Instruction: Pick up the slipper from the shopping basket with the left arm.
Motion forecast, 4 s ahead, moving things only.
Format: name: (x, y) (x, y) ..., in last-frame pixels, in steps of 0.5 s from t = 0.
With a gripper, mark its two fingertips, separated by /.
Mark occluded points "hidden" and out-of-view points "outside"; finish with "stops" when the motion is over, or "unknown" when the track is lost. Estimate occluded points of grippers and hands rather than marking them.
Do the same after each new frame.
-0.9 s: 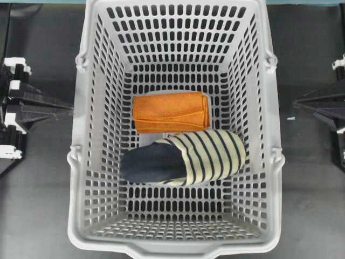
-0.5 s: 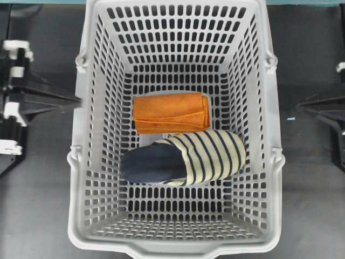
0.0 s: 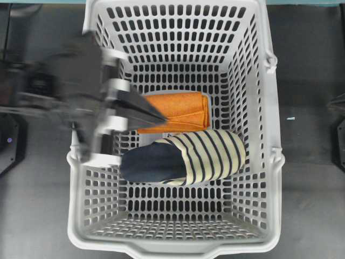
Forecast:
striped slipper with navy insole: (183, 159) (183, 159) (183, 159) (182, 159) (180, 160) (179, 156) (176, 148) stops
left gripper: (166, 118)/(166, 121) (172, 123)/(172, 144) (179, 128)/(177, 166) (182, 136)/(180, 174) (181, 142)/(178, 165) (184, 135)/(178, 156) (186, 127)/(180, 147) stops
right gripper: (328, 103)/(328, 106) (328, 96)/(328, 99) (329, 90)/(329, 93) (328, 87)/(328, 90) (326, 88)/(326, 91) (325, 89)/(325, 92) stops

